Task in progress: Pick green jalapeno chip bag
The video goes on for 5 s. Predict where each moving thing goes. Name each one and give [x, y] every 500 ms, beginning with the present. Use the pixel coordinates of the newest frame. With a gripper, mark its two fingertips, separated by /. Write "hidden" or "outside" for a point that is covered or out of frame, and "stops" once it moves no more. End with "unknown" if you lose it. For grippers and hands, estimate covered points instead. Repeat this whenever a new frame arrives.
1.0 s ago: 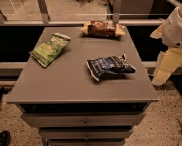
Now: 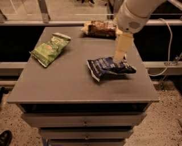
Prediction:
green jalapeno chip bag: [50, 49] [50, 49] [50, 49] [50, 49] [50, 49] [50, 49] [49, 48] [48, 47] [51, 46] [49, 38] [48, 27]
robot gripper with yellow fingers: [117, 61]/[113, 23] [98, 53]/[93, 18] [93, 52]/[88, 17] [83, 52]/[81, 17] [68, 52]/[66, 17] [58, 57]/[55, 26] [53, 56]/[50, 34] [52, 53]/[51, 40] [53, 48]/[52, 42] [52, 39]/[52, 34] [53, 26]/[53, 22]

